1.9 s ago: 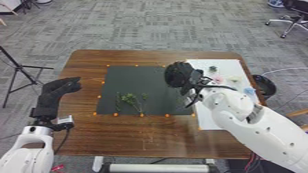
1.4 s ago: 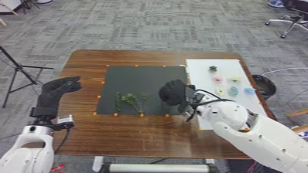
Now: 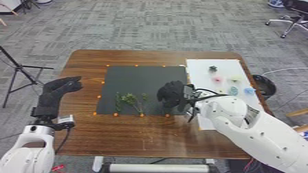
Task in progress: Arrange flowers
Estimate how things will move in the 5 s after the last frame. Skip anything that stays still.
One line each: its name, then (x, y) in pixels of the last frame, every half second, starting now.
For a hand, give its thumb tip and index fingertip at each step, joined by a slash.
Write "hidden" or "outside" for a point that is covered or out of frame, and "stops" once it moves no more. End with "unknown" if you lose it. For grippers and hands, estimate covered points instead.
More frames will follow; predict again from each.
white flower: (220, 91) (220, 91) (220, 91) hidden hidden hidden hidden (157, 76) (121, 94) (112, 99) (112, 99)
left hand: (82, 86)/(81, 77) (81, 86)/(80, 77) (80, 87)/(79, 78) (81, 88)/(80, 78) (82, 88)/(82, 79) (81, 88)/(81, 79) (68, 88)/(67, 78) (24, 89)/(17, 80) outside outside (33, 67)/(26, 58)
right hand: (165, 105)/(159, 99) (190, 82)/(188, 74) (215, 59)/(218, 49) (213, 76)/(216, 69) (211, 91)/(216, 85) (216, 92)/(218, 87) (211, 88)/(209, 85) (168, 79)/(165, 75) (123, 95)/(119, 91) (114, 99)/(109, 96) (114, 99)/(108, 96)

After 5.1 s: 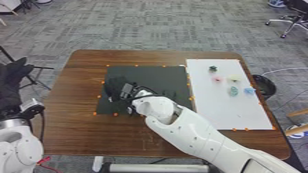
white flower: (112, 99) (111, 102) (109, 103) (111, 99) (108, 98) (95, 102) stops
left hand: (33, 67)/(26, 58) (31, 68)/(24, 59) (30, 69)/(23, 60) (31, 69)/(24, 60) (31, 69)/(24, 60) (31, 69)/(24, 60) (30, 68)/(23, 59) (42, 75)/(36, 66) (55, 89)/(52, 81) (74, 92)/(72, 84) (93, 93)/(91, 86)
right hand: (114, 99)/(108, 97) (113, 102)/(107, 99) (113, 103)/(106, 99) (114, 99)/(107, 92) (114, 96)/(110, 89) (115, 97)/(111, 89) (118, 96)/(115, 87) (121, 89)/(119, 81) (128, 64)/(130, 60) (156, 63)/(157, 58) (178, 62)/(178, 57)

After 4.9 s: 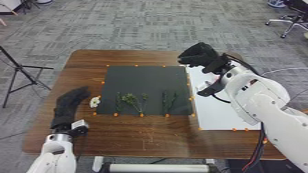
white flower: (95, 102) (95, 102) (95, 102) (95, 102) (95, 102) (95, 102) (95, 102) (99, 103) (113, 106) stops
left hand: (89, 94)/(88, 86) (103, 88)/(100, 81) (104, 85)/(102, 77) (96, 91)/(93, 83) (89, 97)/(84, 89) (91, 96)/(87, 88) (93, 95)/(89, 87) (98, 93)/(94, 86) (107, 91)/(104, 82) (94, 89)/(91, 81) (60, 102)/(57, 94)
right hand: (179, 62)/(179, 57) (175, 63)/(175, 58) (174, 63)/(174, 59) (176, 66)/(175, 62) (178, 68)/(177, 65) (176, 70)/(176, 67) (174, 72)/(174, 69) (173, 74)/(173, 71) (172, 75)/(172, 72) (172, 75)/(172, 71) (186, 72)/(187, 67)

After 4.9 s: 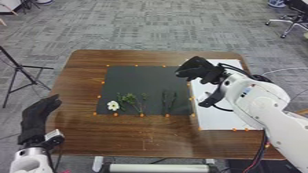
left hand: (62, 102)/(59, 95) (56, 99)/(52, 91) (58, 99)/(54, 92) (64, 101)/(60, 93) (62, 101)/(59, 94) (59, 100)/(55, 92) (63, 96)/(60, 89) (72, 93)/(69, 85) (75, 92)/(73, 85) (77, 92)/(75, 85) (78, 92)/(76, 85)
right hand: (176, 75)/(176, 72) (226, 58)/(231, 50) (227, 85)/(232, 81) (228, 97)/(231, 91) (220, 95)/(220, 91) (179, 84)/(177, 81) (144, 80)/(141, 76) (125, 84)/(122, 80) (119, 91)/(115, 87) (118, 95)/(114, 89) (120, 95)/(116, 88)

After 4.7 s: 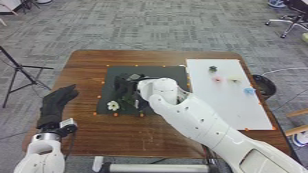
right hand: (120, 96)/(115, 88) (120, 95)/(116, 87) (120, 95)/(117, 85) (117, 76)/(120, 78) (120, 85)/(124, 89) (120, 97)/(123, 96) (119, 102)/(122, 100) (120, 101)/(123, 98) (121, 100)/(125, 96) (116, 105)/(122, 97) (111, 109)/(120, 98)

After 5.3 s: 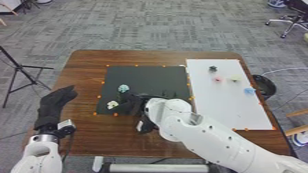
bright blue flower: (249, 91) (249, 91) (249, 91) (249, 91) hidden (249, 91) (249, 91) (248, 91) (245, 90) stops
right hand: (108, 111)/(118, 98) (106, 112)/(117, 99) (105, 112)/(115, 99) (115, 88)/(119, 80) (189, 51)/(192, 36) (239, 73)/(245, 64) (247, 92)/(253, 85) (249, 95)/(253, 88) (245, 95)/(250, 89) (245, 90)/(249, 85) (239, 84)/(245, 78)

